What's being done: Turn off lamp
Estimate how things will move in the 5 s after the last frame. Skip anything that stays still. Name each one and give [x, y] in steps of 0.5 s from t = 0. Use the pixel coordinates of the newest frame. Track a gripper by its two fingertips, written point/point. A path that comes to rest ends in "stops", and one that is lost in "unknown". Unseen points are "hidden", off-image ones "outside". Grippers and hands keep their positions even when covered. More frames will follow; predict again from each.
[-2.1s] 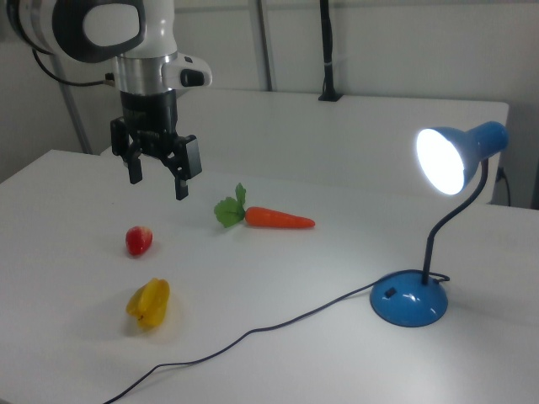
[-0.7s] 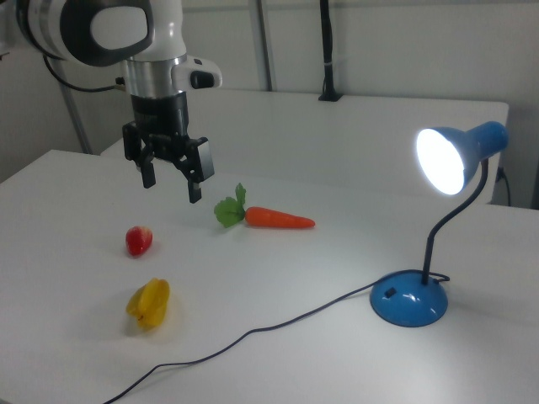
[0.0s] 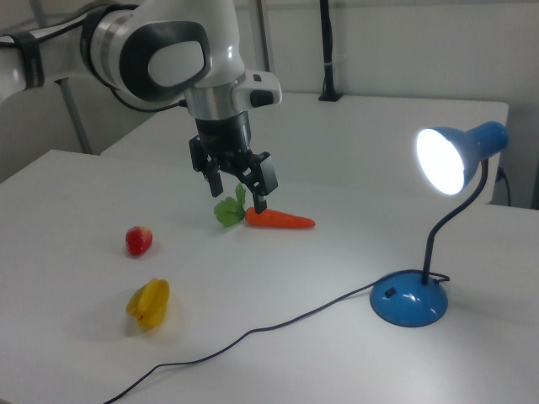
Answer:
gripper: [260, 209]/[221, 195] [278, 221]/[246, 208] [308, 235]/[307, 234] [357, 252]/[356, 252] [375, 260]/[375, 260] [394, 273]/[394, 273] [396, 282]/[395, 282] [393, 288]/[393, 288] [392, 290]/[392, 290] stops

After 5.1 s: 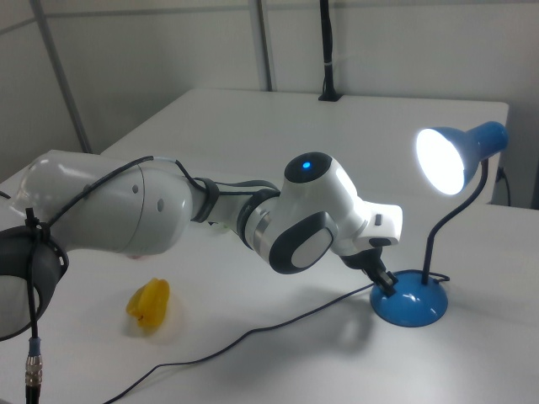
gripper: [388, 289]/[388, 289] [389, 289]/[388, 289] [390, 290]/[389, 290] [391, 292]/[390, 292] [394, 291]/[394, 290] [394, 291]/[393, 291] [393, 292]/[393, 292] [392, 294]/[391, 293] [376, 311]/[376, 311] [308, 262]/[308, 262] [216, 222]/[205, 218]

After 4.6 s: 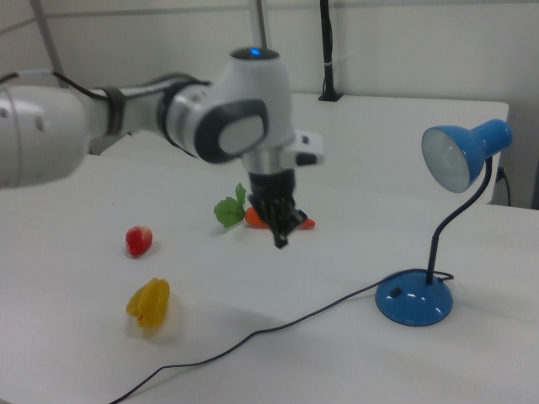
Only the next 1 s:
gripper: [284, 246]/[283, 246] [192, 212]/[176, 206] [162, 201]/[120, 191]

